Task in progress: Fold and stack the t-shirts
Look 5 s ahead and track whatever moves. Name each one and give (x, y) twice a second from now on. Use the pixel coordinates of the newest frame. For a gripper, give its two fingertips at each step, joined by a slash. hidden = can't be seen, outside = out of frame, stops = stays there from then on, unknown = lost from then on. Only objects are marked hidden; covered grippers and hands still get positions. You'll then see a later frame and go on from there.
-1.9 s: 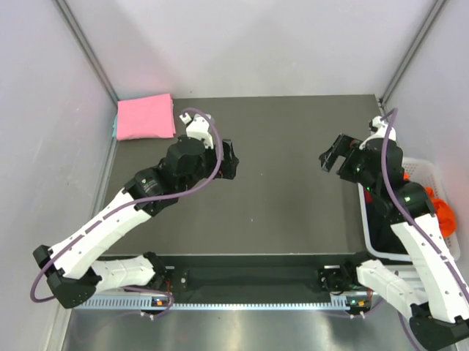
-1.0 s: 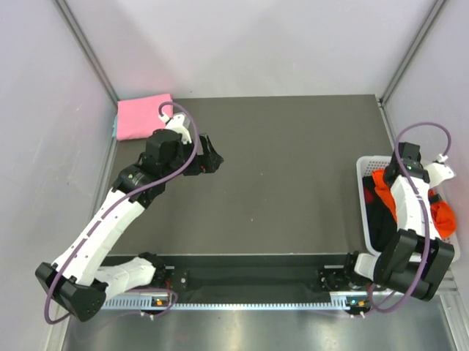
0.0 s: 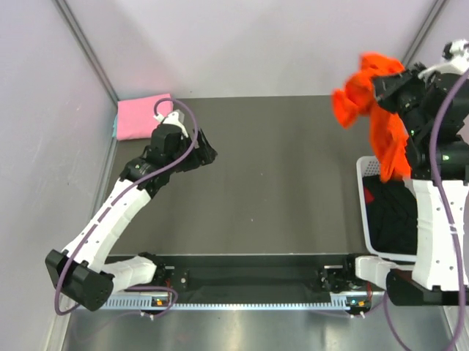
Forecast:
orange t-shirt: (377, 112) (267, 167) (270, 173) (270, 173) (270, 154) (270, 103) (264, 142) (253, 163) (246, 157) stops
robot's left gripper: (195, 159)/(216, 153) (188, 168)/(207, 160) (206, 178)/(221, 172) (222, 194)/(238, 191) (237, 192)/(238, 192) (228, 71)/(228, 71) (215, 177)/(215, 177) (193, 180)/(193, 180) (174, 157)/(186, 152) (219, 206)/(230, 207) (231, 216)/(242, 220)
robot's right gripper: (377, 78)/(377, 78) (297, 158)/(298, 158) (303, 179)/(315, 183) (293, 197)/(305, 201) (301, 208)/(305, 209) (339, 86)/(339, 86) (313, 183)/(313, 183) (272, 227)/(272, 227) (280, 162)/(289, 165) (311, 150)/(319, 156) (314, 143)/(322, 149)

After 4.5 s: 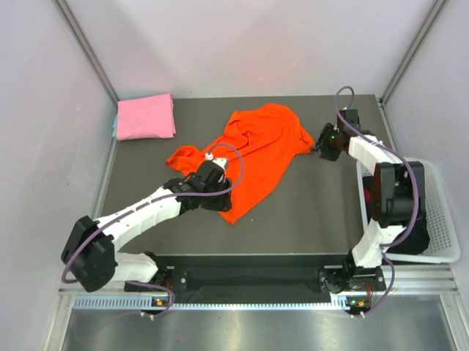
orange t-shirt: (245, 156) (245, 156) (245, 156) (245, 156) (244, 127) (247, 124) (253, 142) (260, 160) (262, 168) stops
robot's left gripper: (220, 206)/(231, 207) (231, 216)/(242, 221) (233, 220)/(233, 220) (227, 212)/(227, 212) (212, 152)/(212, 152) (196, 135)/(196, 135) (185, 200)/(185, 200) (178, 199)/(189, 193) (183, 225)/(191, 212) (184, 214)/(184, 214) (178, 199)/(178, 199)
robot's right gripper: (312, 150)/(320, 156) (314, 142)/(321, 148) (309, 134)/(315, 139) (301, 133)/(305, 135) (318, 115)/(318, 115) (349, 103)/(349, 103) (324, 200)/(325, 201) (326, 200)/(333, 204) (324, 205)/(331, 210) (328, 208)/(335, 213) (318, 208)/(324, 213)

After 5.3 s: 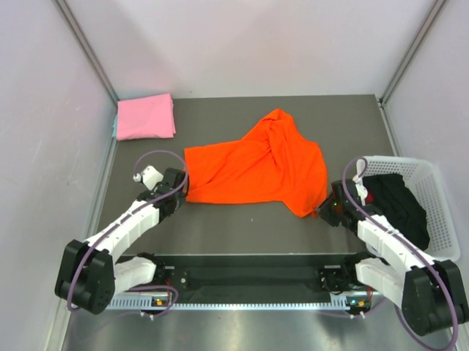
orange t-shirt: (263, 166) (264, 165) (264, 161) (264, 156) (262, 148) (263, 165) (270, 189) (270, 126) (288, 171) (286, 204) (261, 200)
robot's left gripper: (178, 198)/(178, 198) (175, 192)/(175, 192) (178, 189)/(178, 189) (179, 191)/(179, 191) (161, 87)/(161, 87) (144, 118)/(144, 118) (162, 108)/(162, 108) (164, 70)/(164, 70) (128, 97)/(128, 97) (119, 111)/(119, 111) (175, 139)/(175, 139)
robot's right gripper: (316, 210)/(321, 214) (325, 208)/(325, 208) (315, 213)/(319, 217) (315, 215)/(315, 215) (368, 107)/(368, 107) (401, 138)/(401, 138) (383, 106)/(383, 106) (374, 45)/(374, 45) (444, 114)/(444, 114) (464, 121)/(464, 121) (338, 116)/(338, 116)

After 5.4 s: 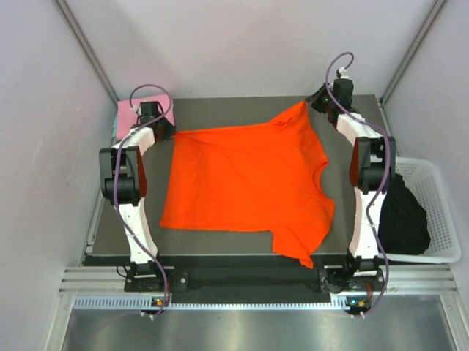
orange t-shirt: (251, 181) (249, 183) (249, 189) (249, 192) stops
robot's left gripper: (175, 131)/(175, 131) (175, 130)/(175, 130) (174, 147)/(174, 147) (172, 159)/(172, 159) (171, 166)/(171, 166) (168, 173)/(172, 170) (175, 144)/(179, 141) (182, 151)/(185, 149) (180, 151)/(183, 149) (174, 148)/(177, 146) (179, 151)/(184, 147)
robot's right gripper: (305, 100)/(305, 100) (310, 118)/(310, 118) (319, 142)/(319, 142) (316, 171)/(316, 171) (312, 177)/(312, 177) (311, 188)/(311, 188) (315, 157)/(323, 161) (313, 145)/(320, 148) (320, 152)/(320, 152) (325, 162)/(326, 163) (305, 153)/(313, 153)

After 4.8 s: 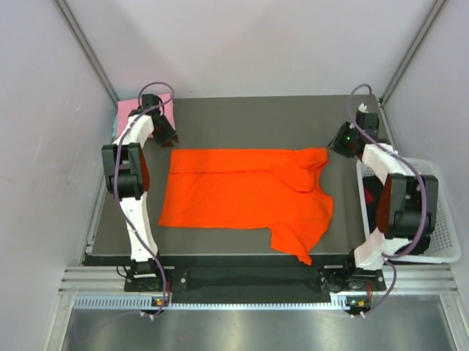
robot's left gripper: (174, 145)/(178, 142) (183, 168)/(189, 165) (179, 172)/(184, 170) (177, 169)/(182, 167) (176, 169)/(180, 166) (176, 168)/(180, 166) (175, 168)/(179, 166) (175, 168)/(179, 166) (175, 168)/(179, 166) (173, 158)/(178, 155) (251, 171)/(255, 169)
robot's right gripper: (328, 147)/(333, 150) (289, 183)/(299, 178) (291, 186)/(295, 180) (290, 189)/(294, 183) (289, 188)/(292, 183) (289, 181)/(290, 179) (288, 173)/(288, 173) (287, 172)/(287, 172) (292, 171)/(292, 171) (288, 163)/(293, 162) (309, 187)/(314, 189)

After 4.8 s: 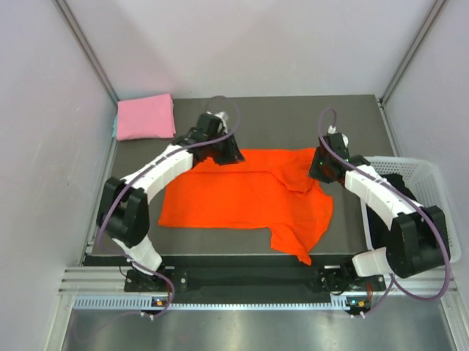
robot's left gripper: (237, 160)/(242, 159) (264, 176)/(268, 174) (273, 178)/(277, 176) (278, 182)/(282, 181) (281, 182)/(285, 180) (282, 180)/(286, 178) (286, 177)/(286, 177) (283, 171)/(283, 171) (269, 176)/(269, 176) (202, 148)/(202, 148) (195, 150)/(195, 150)
robot's right gripper: (309, 174)/(314, 176) (308, 189)/(313, 192) (307, 186)/(311, 188) (310, 181)/(310, 181) (308, 176)/(308, 176) (306, 177)/(306, 177) (309, 177)/(309, 177) (319, 185)/(319, 185) (318, 191)/(320, 192) (324, 157)/(328, 159) (326, 155)/(326, 155)

